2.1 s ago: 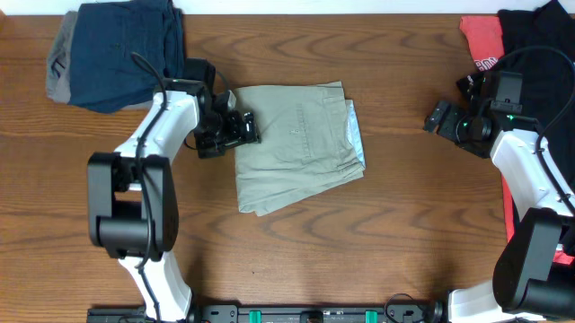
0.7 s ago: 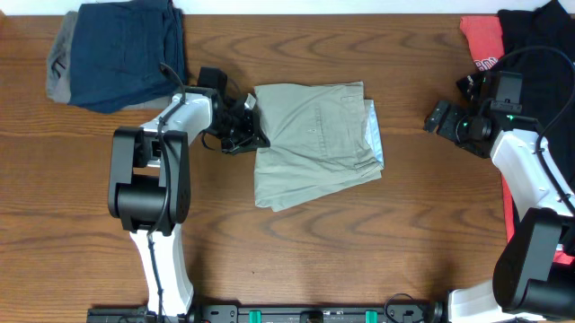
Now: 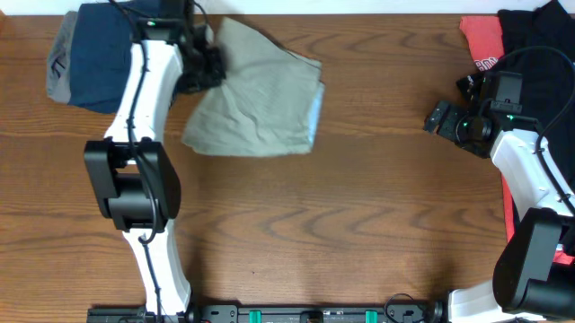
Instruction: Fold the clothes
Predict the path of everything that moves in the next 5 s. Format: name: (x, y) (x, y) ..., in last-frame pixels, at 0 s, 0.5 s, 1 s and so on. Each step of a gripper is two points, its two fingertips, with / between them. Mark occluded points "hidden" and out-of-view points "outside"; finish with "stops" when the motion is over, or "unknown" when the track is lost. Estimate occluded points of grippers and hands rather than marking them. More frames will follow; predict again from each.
folded khaki shorts: (257, 97) (191, 64) (173, 53) (169, 47) (165, 43) (163, 40) (145, 37) (135, 42) (132, 50) (129, 53) (129, 54)
robot's left gripper: (219, 79)/(219, 79) (164, 46)/(165, 46) (147, 23)/(148, 23) (140, 18)/(141, 18) (143, 3)/(144, 3) outside outside (102, 13)/(103, 12) (91, 22)/(108, 17) (88, 31)/(117, 23) (90, 49)/(136, 36)

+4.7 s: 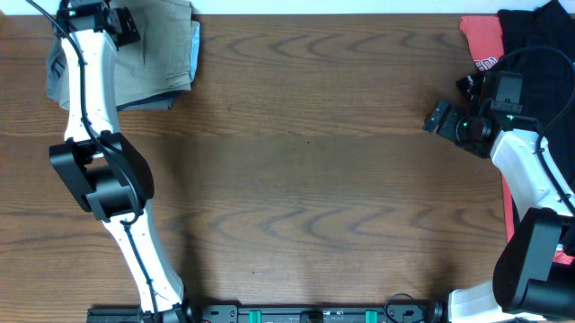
robot's left gripper: (86, 43)/(126, 32) (97, 55)/(145, 43) (125, 97)/(174, 81) (128, 98)/(175, 80) (128, 98)/(175, 80) (118, 92)/(169, 73) (124, 118)/(179, 102) (121, 194)/(176, 180) (122, 193)/(174, 178) (137, 219)/(182, 201) (142, 196)/(183, 184)

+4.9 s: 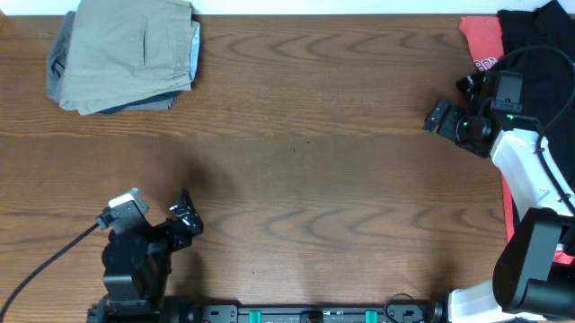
robot's left gripper: (138, 201)/(179, 186) (161, 185)/(203, 184) (152, 181)/(195, 180) (147, 178)/(191, 176) stops
robot's right gripper: (428, 120)/(466, 138) (428, 119)/(466, 138) (428, 119)/(466, 138) (428, 119)/(466, 138) (428, 119)/(466, 138) (428, 119)/(466, 138) (428, 119)/(466, 138) (427, 110)/(468, 128) (408, 117)/(455, 124) (415, 160)/(460, 162) (404, 179)/(446, 178)

